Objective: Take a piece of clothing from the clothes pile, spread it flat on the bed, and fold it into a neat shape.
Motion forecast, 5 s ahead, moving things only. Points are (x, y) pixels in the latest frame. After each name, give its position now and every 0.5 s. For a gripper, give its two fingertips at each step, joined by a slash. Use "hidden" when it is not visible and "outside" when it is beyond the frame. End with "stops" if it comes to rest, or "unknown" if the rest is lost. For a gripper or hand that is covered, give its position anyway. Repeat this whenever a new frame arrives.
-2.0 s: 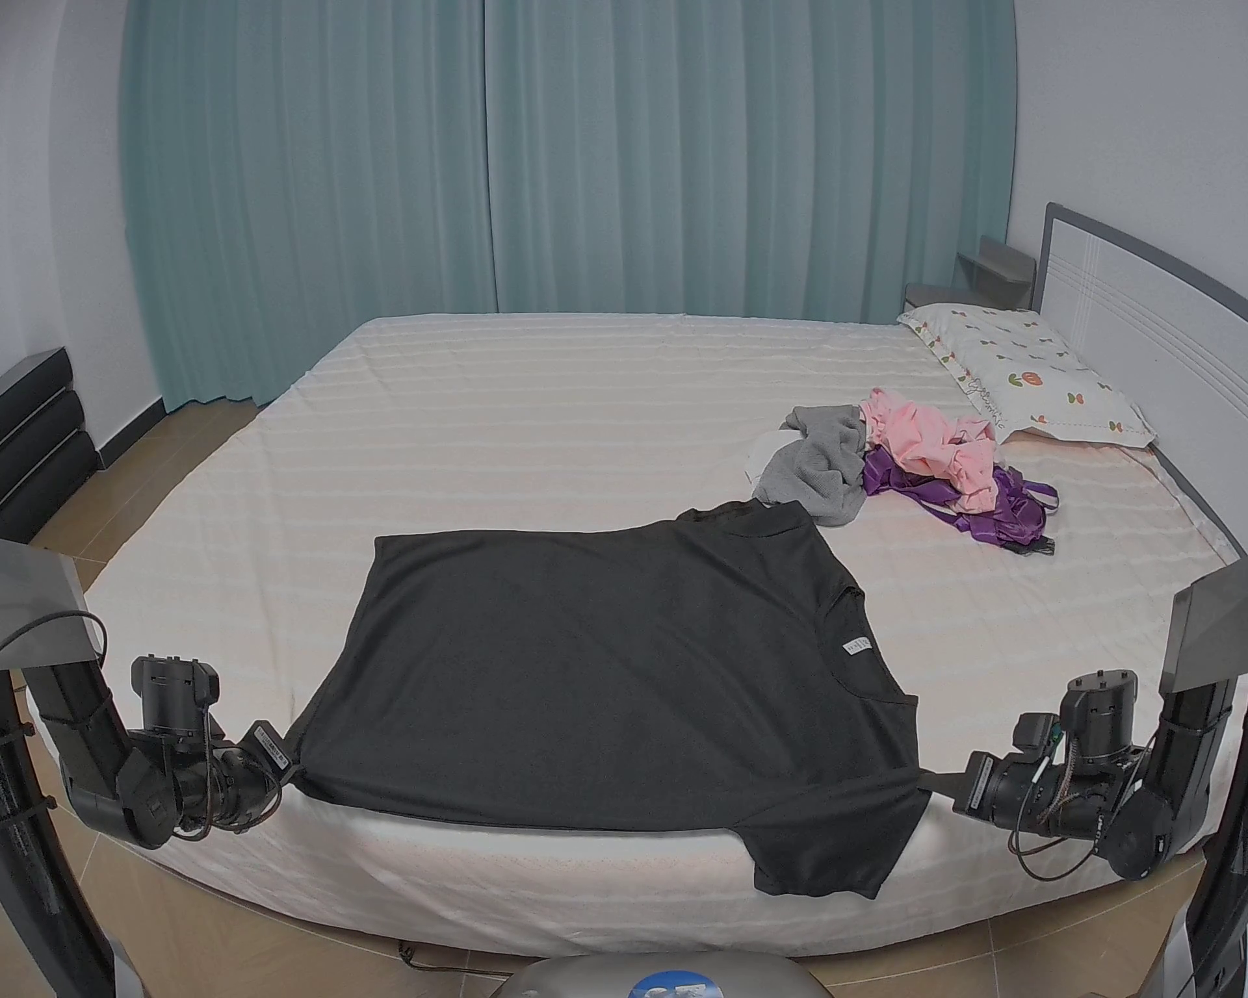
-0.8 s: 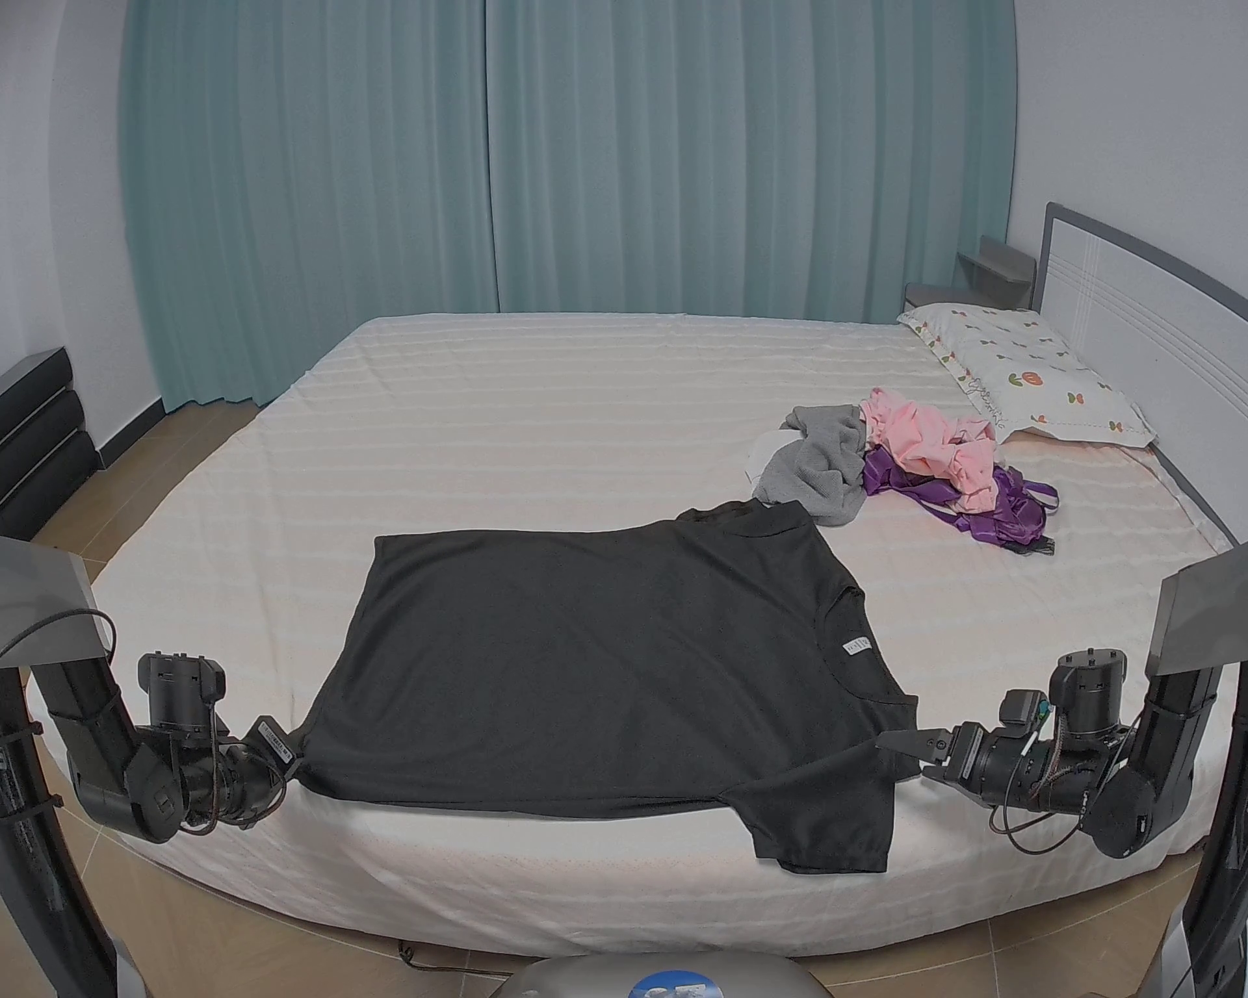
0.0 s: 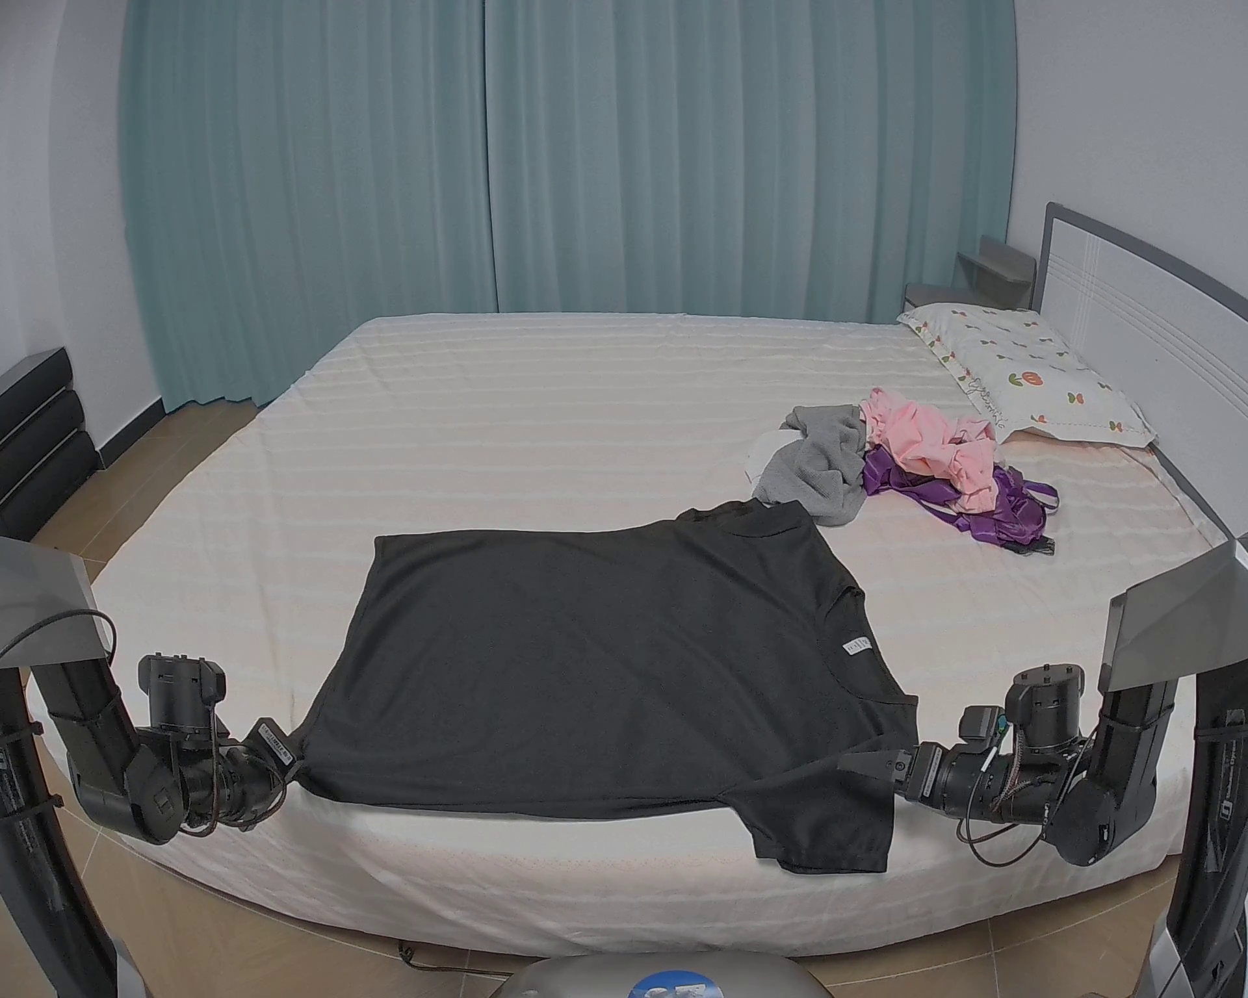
black T-shirt: (626, 676) (627, 679) (630, 682) (630, 684) (630, 698) (630, 710) (630, 723) (631, 717) (631, 698) (629, 687) (628, 684)
robot's left gripper: (299, 767)/(302, 763) (299, 768)/(302, 764) (298, 772)/(301, 769) (291, 784)/(294, 781) (282, 800)/(285, 797) (270, 814)/(274, 812) (267, 837)/(271, 836) (262, 834)/(267, 834) (273, 756)/(278, 755) (284, 726)/(289, 724) (274, 735)/(278, 732)
robot's right gripper: (843, 762)/(892, 784) (877, 789)/(880, 790) (907, 793)/(910, 794) (930, 805)/(932, 806) (942, 844)/(945, 844) (952, 853)/(955, 853) (961, 864)/(964, 864) (968, 856)/(971, 856) (953, 765)/(956, 765) (931, 725)/(934, 725) (938, 713)/(941, 713)

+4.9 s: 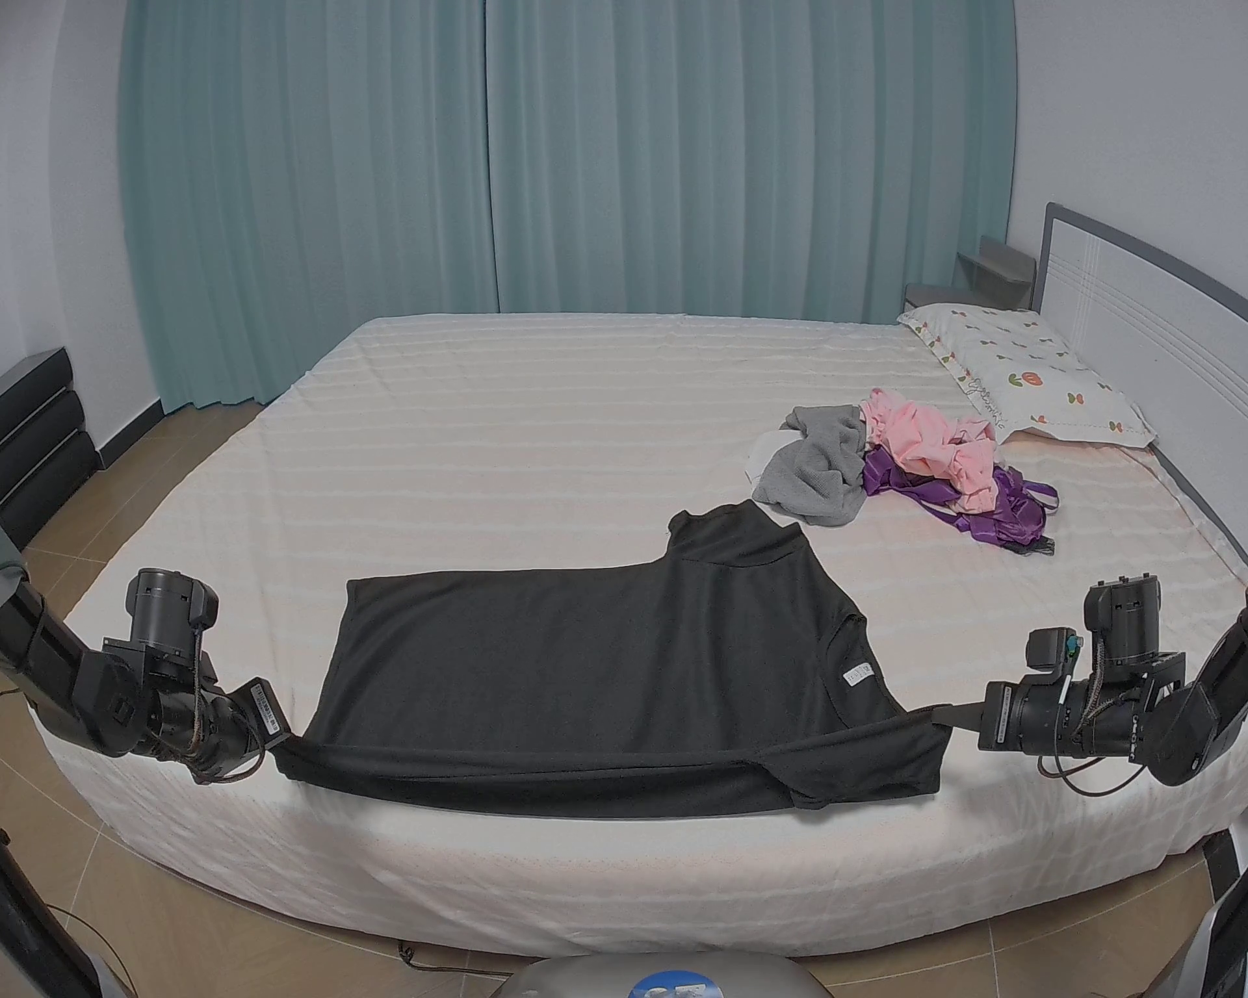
black T-shirt: (628, 684) (627, 683) (626, 681) (626, 680) (626, 680) (625, 715) (624, 733) stops
robot's left gripper: (274, 739)/(278, 737) (290, 717)/(294, 714) (314, 711)/(318, 707) (303, 734)/(362, 685) (283, 725)/(336, 655) (294, 755)/(341, 676) (310, 763)/(356, 682) (337, 795)/(392, 723) (353, 821)/(414, 757) (341, 759)/(390, 686) (326, 716)/(360, 635)
robot's right gripper: (938, 715)/(941, 716) (921, 693)/(925, 694) (894, 686)/(897, 687) (857, 675)/(909, 701) (885, 690)/(935, 733) (887, 719)/(932, 771) (885, 732)/(930, 784) (879, 742)/(925, 793) stops

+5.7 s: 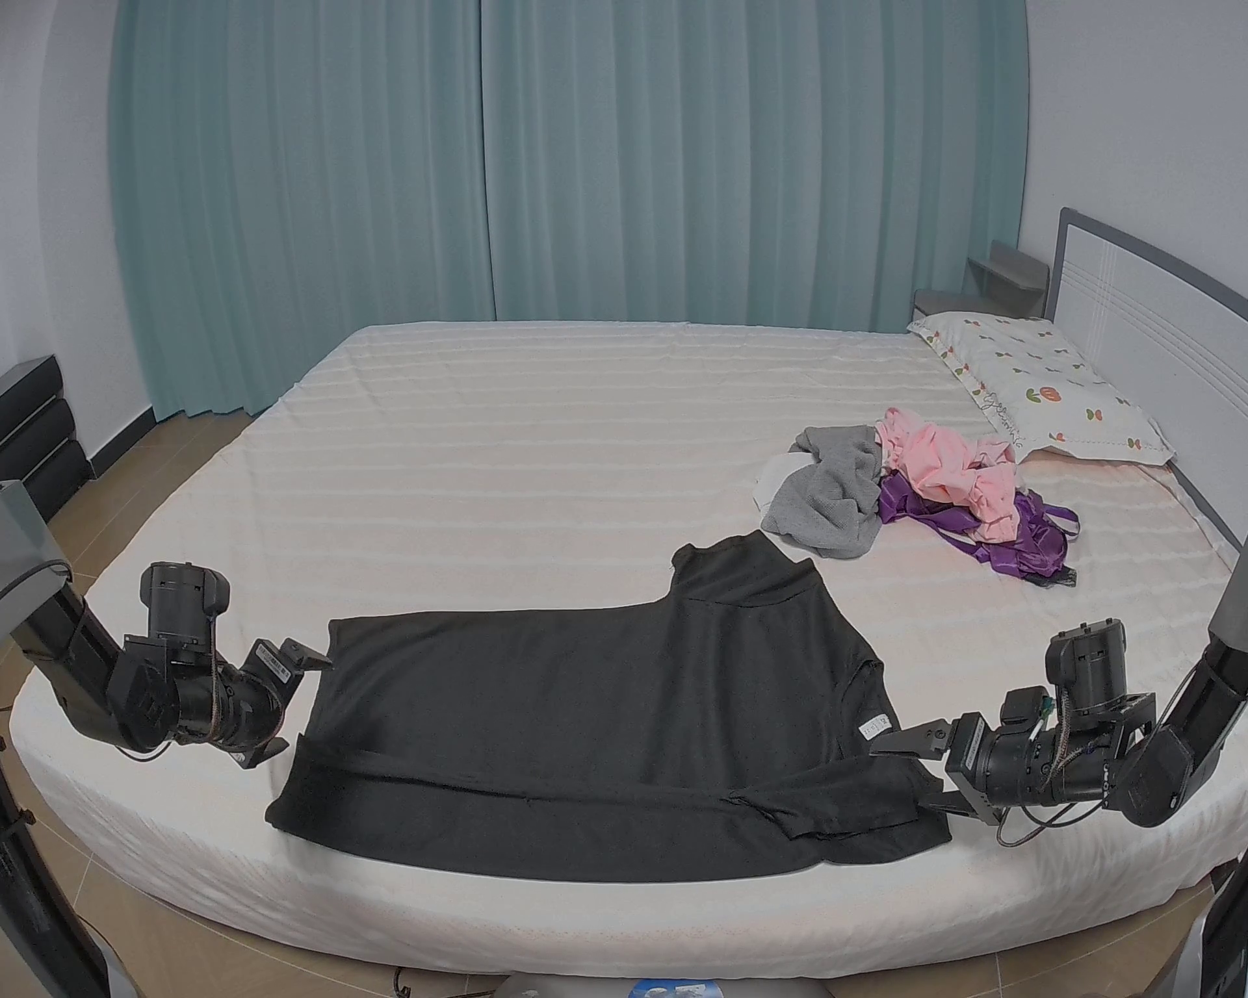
robot's left gripper: (287, 739)/(329, 665) (315, 744)/(335, 711) (319, 733)/(321, 729) (319, 735)/(321, 731) (317, 733)/(320, 729) (303, 723)/(306, 718) (298, 719)/(300, 715) (305, 726)/(307, 722) (290, 762)/(328, 691) (283, 759)/(317, 682) (286, 758)/(319, 681)
robot's right gripper: (876, 749)/(923, 799) (878, 747)/(928, 793) (863, 718)/(918, 749) (852, 738)/(909, 762) (889, 760)/(892, 761) (900, 733)/(903, 735) (897, 707)/(900, 709) (885, 705)/(888, 707) (854, 693)/(905, 725) (837, 734)/(892, 785) (814, 727)/(864, 784)

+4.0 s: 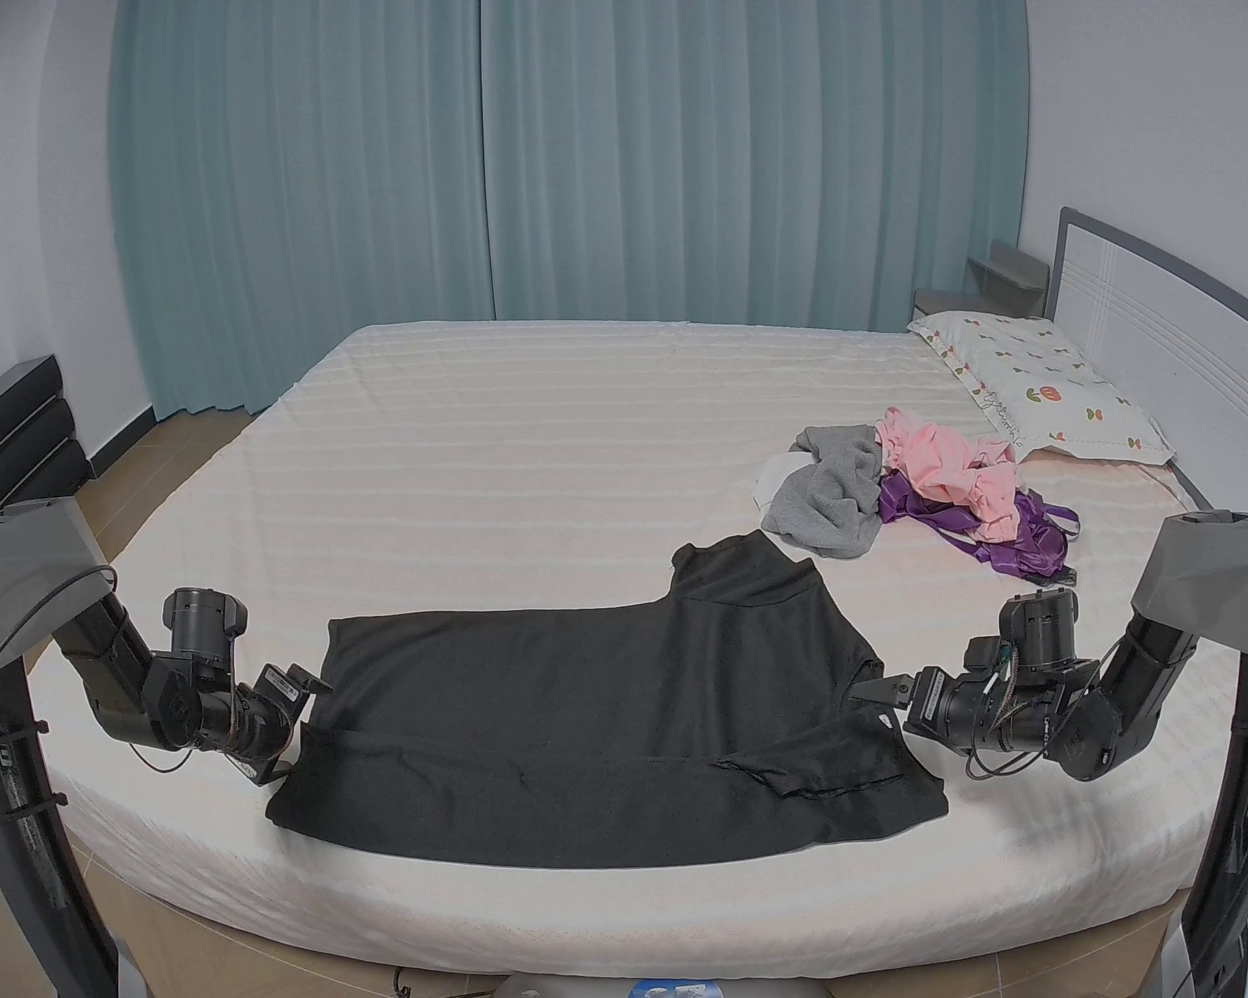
robot's right gripper: (854, 693)/(905, 725) (837, 734)/(892, 785) (814, 727)/(864, 784) (817, 731)/(870, 787) (821, 742)/(876, 797) (844, 762)/(849, 767) (848, 763)/(854, 769) (840, 710)/(890, 773) (858, 737)/(873, 756) (870, 738)/(873, 741) (880, 723)/(882, 726)

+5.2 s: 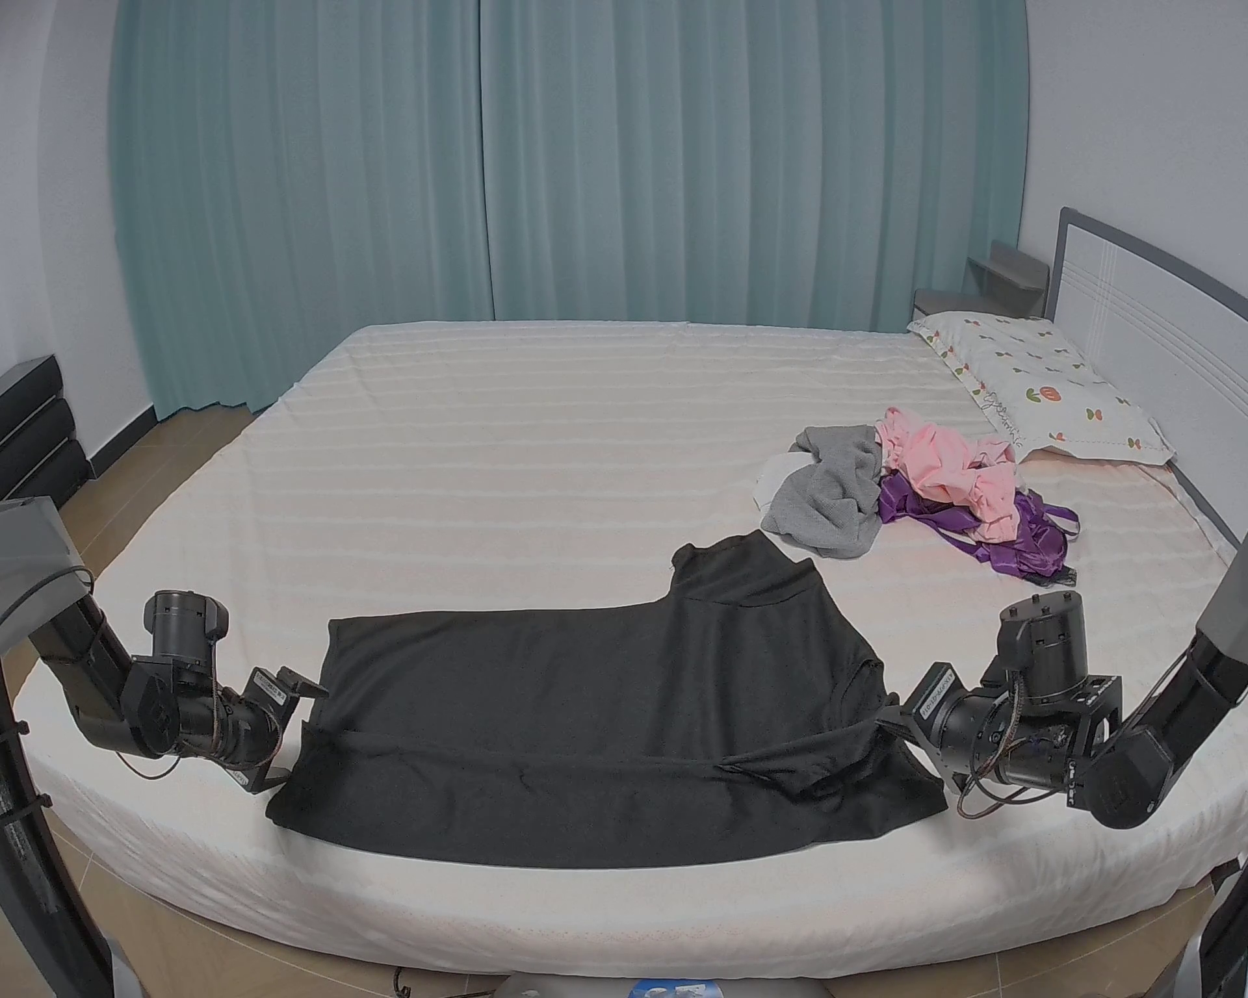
robot's left gripper: (290, 769)/(324, 694) (290, 769)/(324, 694) (289, 768)/(323, 692) (286, 762)/(320, 685) (284, 761)/(321, 686) (287, 759)/(325, 684) (284, 747)/(321, 671) (277, 640)/(316, 567) (302, 609)/(347, 556) (315, 635)/(357, 586) (326, 614)/(328, 611)
robot's right gripper: (883, 718)/(885, 722) (896, 749)/(899, 753) (873, 756)/(932, 811) (871, 736)/(926, 794) (874, 732)/(925, 791) (877, 732)/(927, 792) (878, 733)/(928, 793) (870, 736)/(921, 795) (859, 743)/(911, 801) (856, 742)/(908, 801) (850, 721)/(901, 780)

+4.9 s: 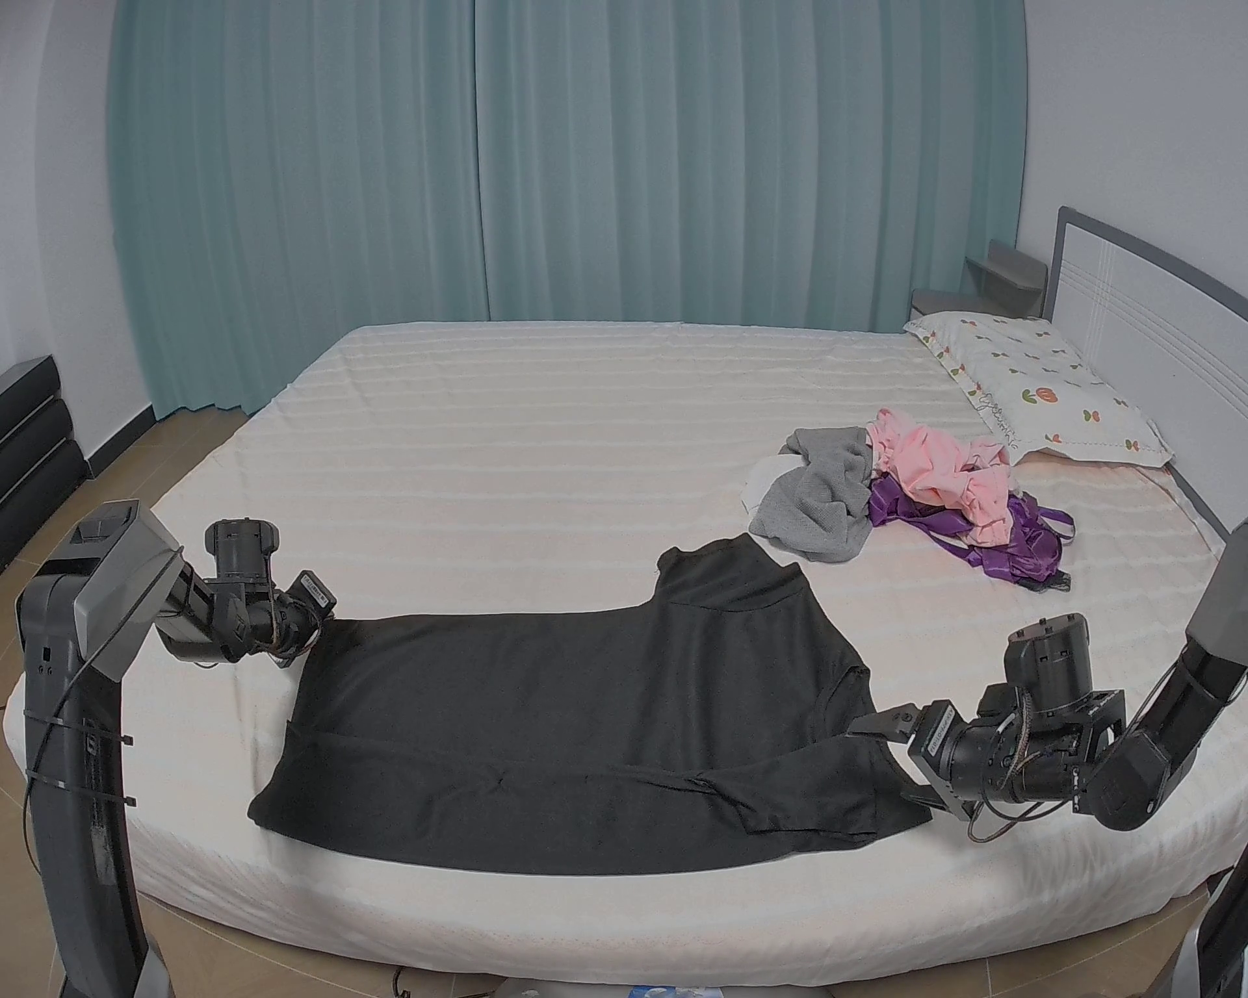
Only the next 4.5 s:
robot's left gripper: (328, 616)/(331, 613) (323, 607)/(325, 604) (314, 602)/(316, 599) (312, 607)/(314, 604) (312, 608)/(314, 604) (310, 600)/(311, 597) (303, 589)/(305, 585) stops
robot's right gripper: (853, 731)/(905, 790) (822, 624)/(874, 685) (778, 546)/(834, 593) (766, 542)/(825, 576) (796, 565)/(802, 568) (802, 557)/(805, 559) (827, 533)/(830, 535) (820, 552)/(824, 555) (769, 543)/(822, 581) (792, 569)/(795, 571)

